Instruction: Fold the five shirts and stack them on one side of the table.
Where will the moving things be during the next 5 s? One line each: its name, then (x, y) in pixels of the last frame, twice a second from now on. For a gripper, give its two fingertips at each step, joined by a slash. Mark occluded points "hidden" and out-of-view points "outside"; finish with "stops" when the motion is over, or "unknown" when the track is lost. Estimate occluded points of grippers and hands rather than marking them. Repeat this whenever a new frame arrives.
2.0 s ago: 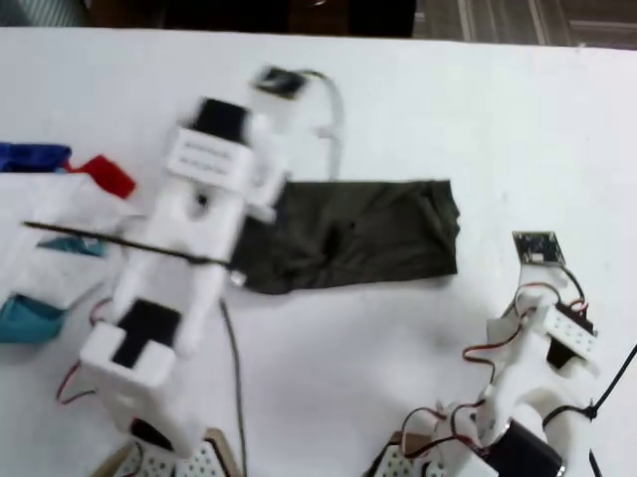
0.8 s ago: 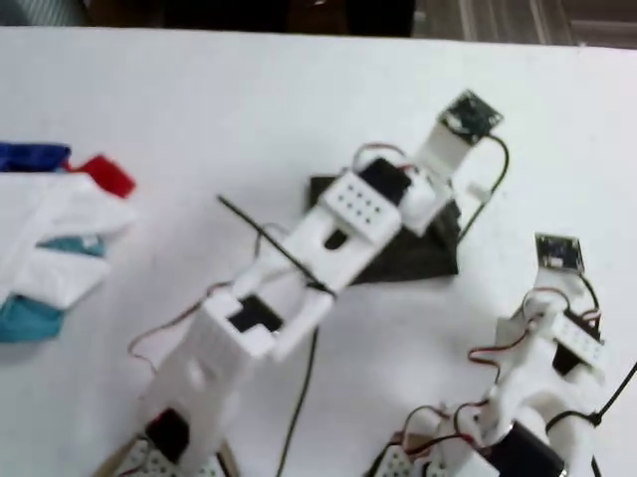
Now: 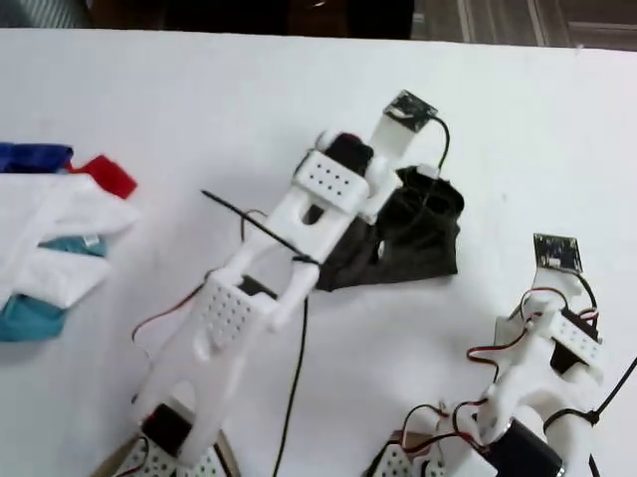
dark green shirt: (386, 228) (386, 228) (386, 228) (388, 228) (390, 232) (392, 236) (392, 236) (392, 236) (393, 241) stops
left gripper: (374, 204)/(364, 198) (411, 234)/(403, 227) (381, 203)/(372, 197) (404, 237)/(396, 230) (406, 236)/(398, 229) (403, 228)/(395, 221) (431, 254)/(424, 246) (415, 246)/(408, 240) (391, 223)/(383, 217) (365, 204)/(356, 198) (333, 199)/(324, 195)

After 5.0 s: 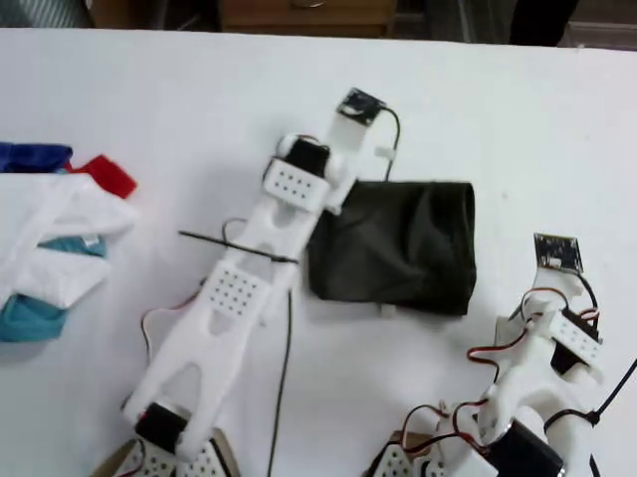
left gripper: (333, 199)/(324, 195) (324, 196)/(316, 192) (306, 181)/(294, 177) (209, 125)/(190, 125) (134, 177)/(114, 177) (161, 278)/(147, 278) (165, 290)/(151, 289) stops
right gripper: (510, 327)/(521, 331) (510, 327)/(521, 331) (510, 327)/(521, 331) (486, 227)/(500, 229) (430, 173)/(442, 173) (443, 185)/(454, 185) (457, 151)/(469, 151) (431, 191)/(454, 189) (421, 218)/(453, 215) (423, 218)/(454, 216) (434, 210)/(450, 209)

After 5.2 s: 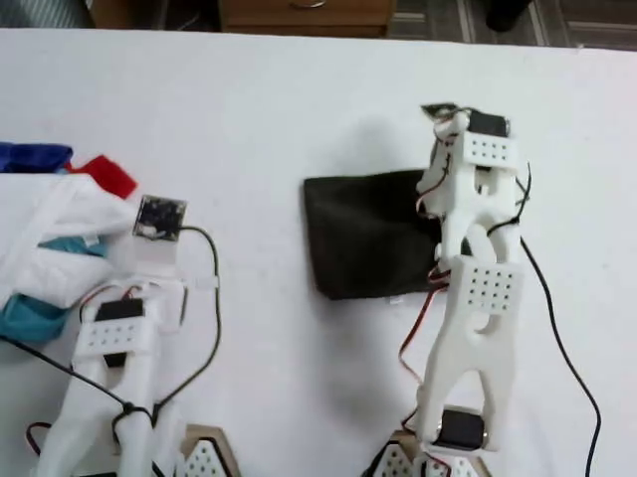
dark green shirt: (389, 232) (485, 179) (515, 170) (515, 172) stops
left gripper: (168, 293)/(154, 292) (168, 293)/(154, 292) (168, 293)/(154, 292) (168, 293)/(154, 292) (168, 293)/(154, 292) (168, 293)/(154, 292) (168, 293)/(154, 292) (130, 279)/(115, 282) (68, 255)/(49, 264) (10, 250)/(0, 270) (14, 242)/(1, 256)
right gripper: (438, 207)/(448, 206) (532, 177)/(542, 178) (554, 177)/(564, 178) (557, 177)/(568, 179) (573, 164)/(585, 168) (556, 152)/(570, 156) (496, 223)/(511, 225) (455, 289)/(469, 289) (446, 315)/(458, 314) (440, 331)/(452, 329) (440, 331)/(452, 329)

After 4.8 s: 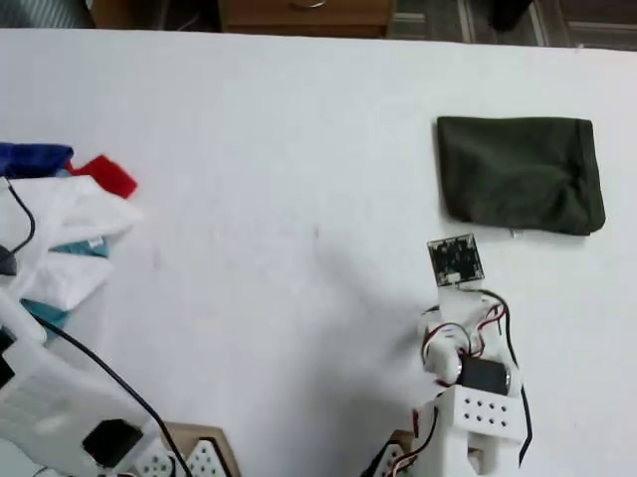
white printed shirt: (49, 236) (49, 235) (144, 204) (239, 174) (225, 223) (201, 241) stops
left gripper: (18, 250)/(0, 270) (8, 230)/(2, 236) (102, 179)/(93, 180) (195, 129)/(183, 124) (149, 181)/(139, 179) (76, 283)/(66, 286) (212, 231)/(164, 234) (277, 211)/(215, 213) (256, 211)/(213, 210) (237, 204)/(206, 201) (253, 190)/(208, 187)

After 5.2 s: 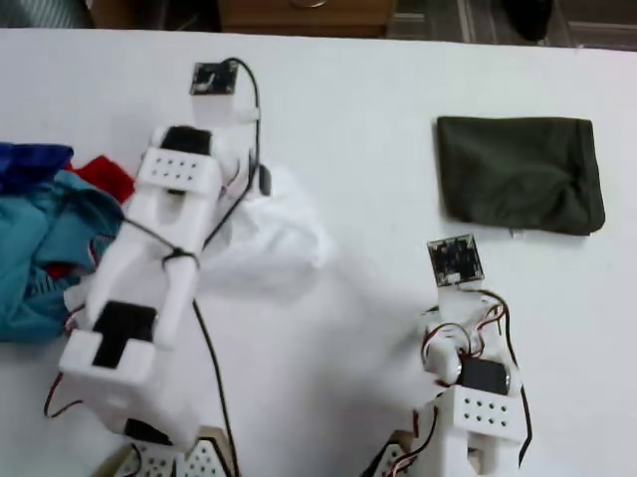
white printed shirt: (201, 241) (203, 241) (199, 241) (189, 247) (178, 256) (169, 265) (185, 262) (254, 186) (291, 256) (294, 308) (291, 310)
left gripper: (264, 185)/(210, 182) (257, 205)/(234, 200) (198, 188)/(183, 186) (115, 229)/(105, 229) (64, 268)/(55, 270) (46, 281)/(37, 283) (47, 277)/(38, 278) (109, 202)/(99, 201) (144, 237)/(135, 234) (157, 306)/(149, 301) (159, 316)/(151, 311)
right gripper: (440, 331)/(452, 329) (440, 331)/(452, 329) (440, 331)/(452, 329) (391, 287)/(415, 278) (315, 257)/(339, 246) (242, 256)/(253, 249) (269, 226)/(277, 222) (394, 163)/(405, 161) (418, 254)/(429, 250) (423, 335)/(434, 330) (360, 266)/(383, 254)

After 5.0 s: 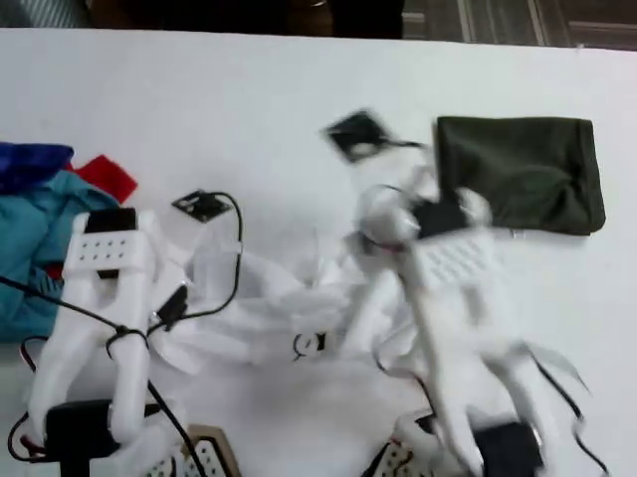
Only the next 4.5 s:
white printed shirt: (291, 310) (291, 310) (286, 309) (283, 302) (290, 271) (298, 241) (301, 225) (291, 265) (287, 283) (287, 283)
left gripper: (159, 316)/(151, 311) (159, 316)/(151, 311) (153, 303)/(144, 301) (147, 287)/(137, 287) (147, 261)/(136, 260) (146, 235)/(135, 232) (149, 226)/(138, 222) (165, 286)/(155, 281) (171, 310)/(162, 305) (171, 310)/(162, 305)
right gripper: (360, 266)/(383, 254) (293, 278)/(317, 260) (298, 278)/(314, 266) (309, 271)/(318, 264) (339, 233)/(349, 227) (370, 194)/(381, 190) (391, 183)/(402, 179) (373, 281)/(384, 275) (403, 282)/(420, 271) (399, 302)/(413, 293)

